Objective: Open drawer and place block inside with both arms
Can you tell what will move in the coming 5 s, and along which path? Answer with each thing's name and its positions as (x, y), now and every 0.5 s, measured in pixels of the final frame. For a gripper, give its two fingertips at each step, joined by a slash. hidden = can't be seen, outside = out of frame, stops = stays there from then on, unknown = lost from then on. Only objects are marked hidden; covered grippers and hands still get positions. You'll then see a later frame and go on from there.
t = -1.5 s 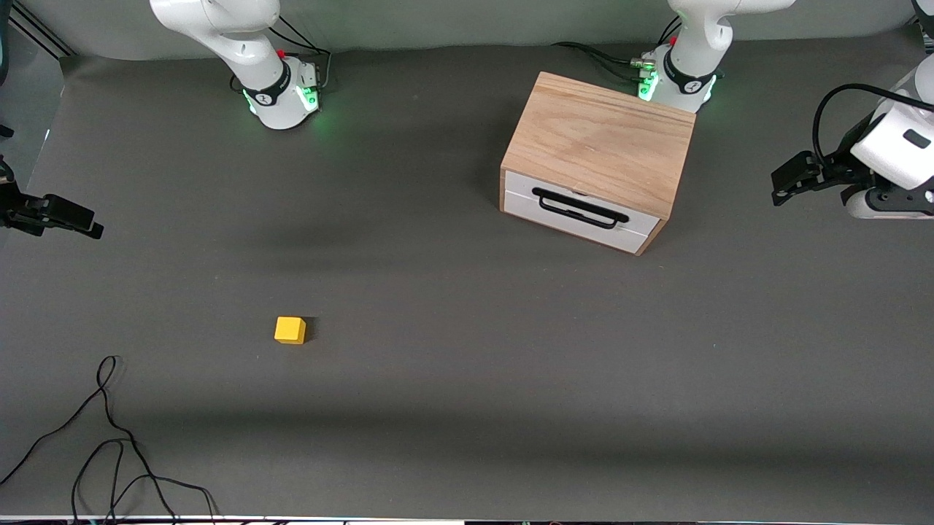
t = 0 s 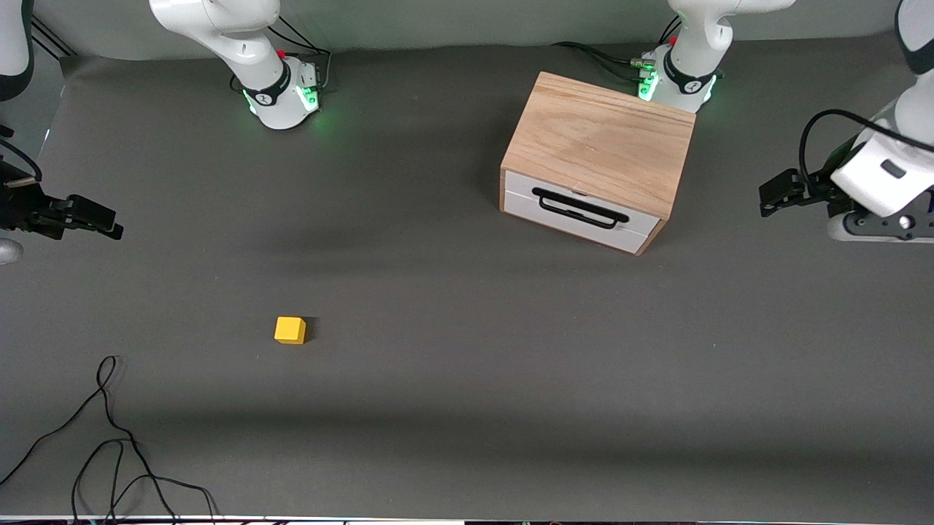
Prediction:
white-fronted wooden drawer with black handle: (591, 178) (591, 178) (591, 178) (591, 178) (591, 178) (591, 178) (591, 178) (591, 178) (588, 187) (583, 202) (579, 212)
robot's left gripper: (765, 211)/(828, 212) (753, 210)/(813, 211) (662, 241)/(707, 230) (600, 259)/(632, 228) (577, 258)/(594, 220) (571, 240)/(585, 206) (572, 241)/(584, 210) (572, 244)/(585, 211) (576, 242)/(581, 229) (572, 259)/(578, 245) (570, 271)/(578, 256)
robot's right gripper: (65, 234)/(120, 234) (128, 244)/(182, 245) (167, 252)/(221, 255) (183, 280)/(233, 284) (215, 305)/(261, 309) (246, 313)/(287, 317) (263, 329)/(302, 332) (269, 334)/(307, 338) (273, 336)/(309, 340) (281, 338)/(303, 340) (277, 338)/(299, 340)

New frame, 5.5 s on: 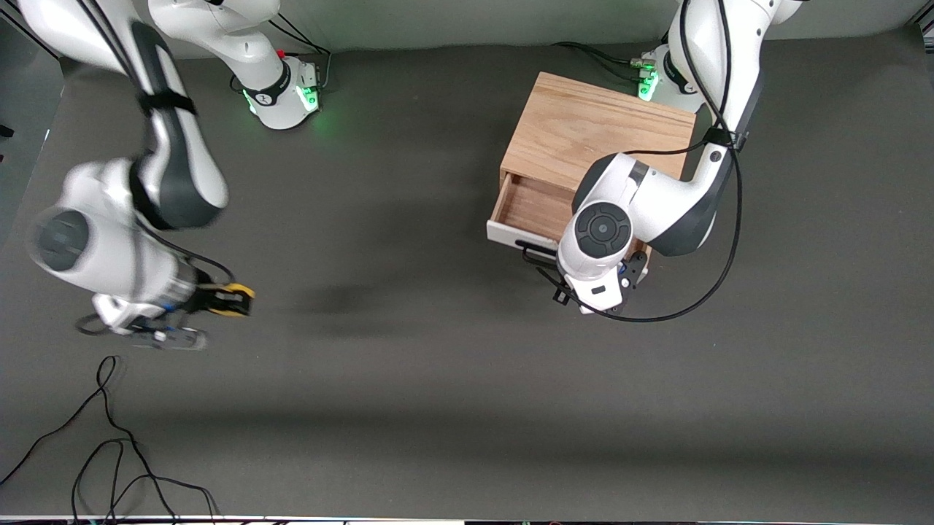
yellow block: (233, 300) (164, 239) (142, 227) (148, 227) hidden hidden hidden hidden hidden hidden hidden
robot's left gripper: (566, 286)/(574, 271) (559, 305)/(566, 290) (568, 299)/(577, 281) (637, 243)/(662, 216) (699, 231)/(757, 207) (760, 253)/(822, 244) (762, 244)/(827, 247) (759, 234)/(825, 238) (757, 233)/(823, 238) (759, 220)/(824, 225) (754, 215)/(818, 219)
robot's right gripper: (219, 308)/(245, 309) (149, 248)/(179, 249) (127, 240)/(158, 240) (130, 241)/(161, 240) (245, 230)/(276, 231) (389, 212)/(418, 217) (486, 218)/(513, 226) (509, 225)/(534, 232) (514, 220)/(538, 226) (510, 220)/(541, 229) (499, 208)/(541, 221)

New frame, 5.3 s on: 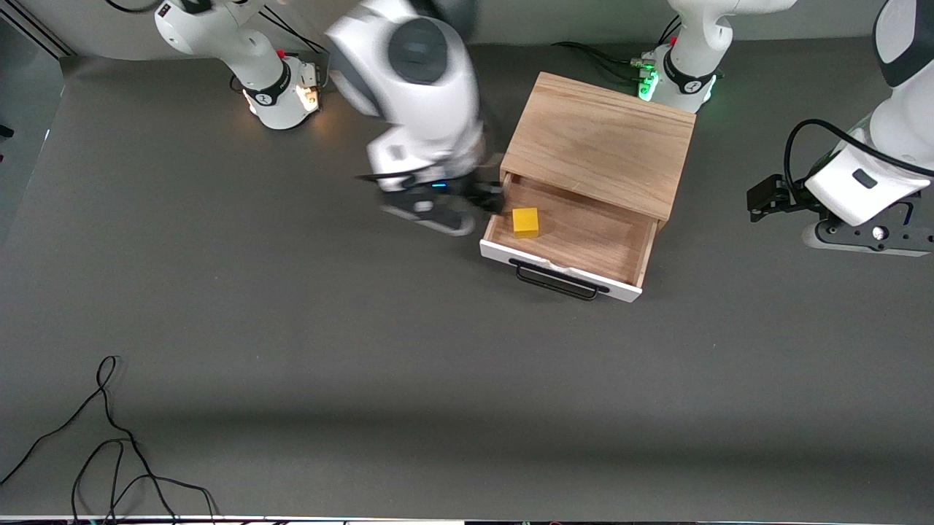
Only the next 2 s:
robot's left gripper: (756, 216)/(820, 220) (756, 225)/(820, 229) (762, 225)/(827, 229) (761, 222)/(825, 226) (774, 228)/(839, 231)
robot's right gripper: (441, 197)/(488, 214) (248, 211)/(298, 223) (83, 216)/(135, 218) (45, 217)/(101, 219) (48, 216)/(103, 218)

